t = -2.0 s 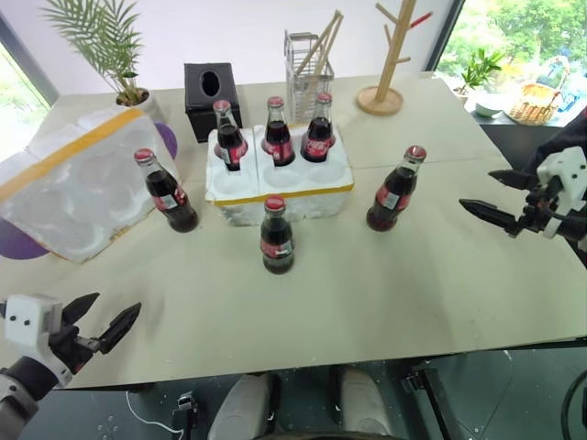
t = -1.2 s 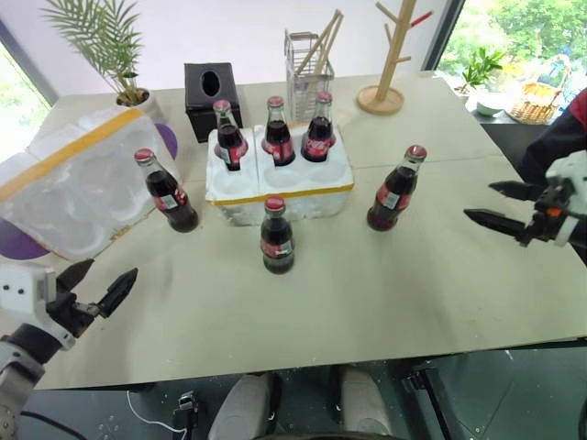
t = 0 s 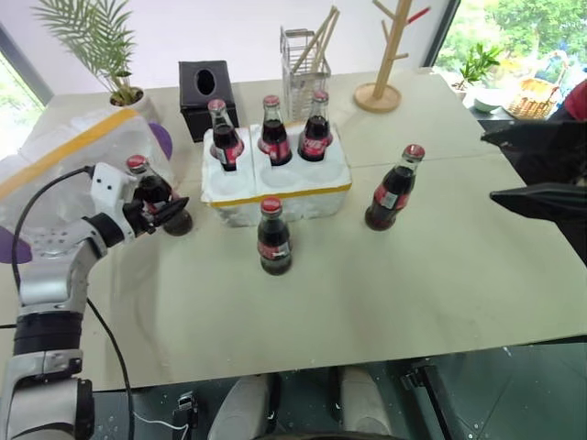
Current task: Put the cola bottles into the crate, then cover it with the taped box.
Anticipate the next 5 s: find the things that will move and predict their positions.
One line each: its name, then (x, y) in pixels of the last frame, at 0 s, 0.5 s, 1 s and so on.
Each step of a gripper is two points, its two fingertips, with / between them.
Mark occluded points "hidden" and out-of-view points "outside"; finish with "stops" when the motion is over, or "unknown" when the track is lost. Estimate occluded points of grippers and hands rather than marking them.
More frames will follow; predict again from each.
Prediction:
glass cola bottle: (162, 197) (168, 114) (185, 133) (201, 152) (215, 167) stops
glass cola bottle: (275, 237) (275, 237) (275, 237) (275, 237) (275, 237) (275, 237) (269, 237) (274, 219) (268, 131) (265, 159) (266, 159)
left gripper: (158, 183)/(189, 198) (186, 109)/(206, 126) (176, 103)/(193, 129) (166, 97)/(180, 131) (161, 135)/(169, 179) (174, 204)/(179, 251) (182, 212)/(186, 261) (182, 204)/(187, 252) (182, 199)/(191, 246) (184, 196)/(194, 243) (216, 186)/(222, 232)
right gripper: (480, 138)/(489, 195) (470, 136)/(472, 191) (454, 151)/(453, 205) (437, 166)/(434, 219) (405, 193)/(393, 244) (325, 213)/(312, 256) (274, 218)/(262, 259) (265, 212)/(253, 240) (260, 132)/(245, 149) (258, 142)/(237, 170) (343, 181)/(316, 205)

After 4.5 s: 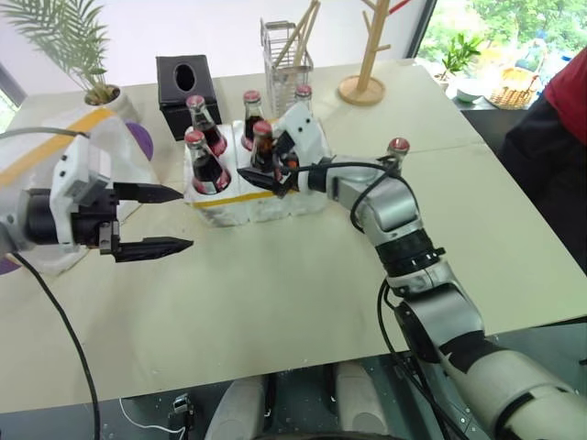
glass cola bottle: (391, 190) (391, 190) (391, 190) (392, 152) (394, 104) (368, 89) (345, 117) (323, 146) (314, 157) stops
left gripper: (184, 196)/(194, 243) (216, 186)/(222, 232) (249, 176)/(249, 221) (247, 172)/(250, 218) (239, 167)/(245, 213) (234, 164)/(241, 211) outside outside outside (0, 231)/(15, 266) (7, 240)/(17, 250)
right gripper: (258, 142)/(237, 170) (343, 181)/(316, 205) (428, 221)/(396, 239) (412, 159)/(383, 177) (390, 101)/(366, 118) (369, 76)/(351, 96) (391, 84)/(378, 116) (413, 93)/(406, 136) (410, 95)/(403, 147) (422, 85)/(412, 138) (417, 105)/(405, 157)

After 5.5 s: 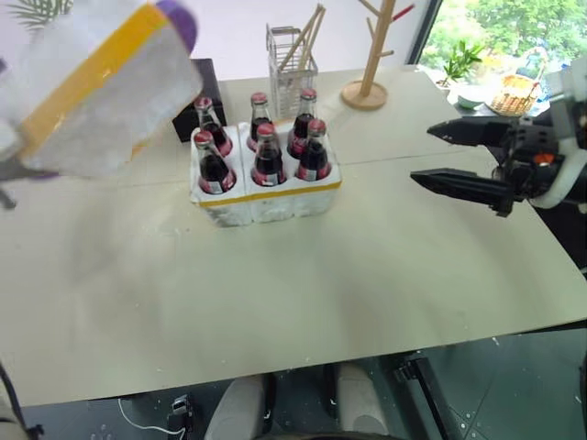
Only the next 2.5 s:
white foam box with yellow tape: (98, 86) (218, 84) (253, 90) (258, 116) (266, 134) (266, 134)
left gripper: (48, 158)/(57, 172) (126, 112)/(133, 125) (144, 103)/(151, 116) (158, 107)/(166, 129) (150, 132)/(169, 168) (108, 154)/(142, 193)
right gripper: (427, 131)/(409, 175) (434, 136)/(414, 174) (441, 131)/(418, 167) (440, 129)/(418, 164) (444, 137)/(422, 171) (450, 149)/(429, 181)

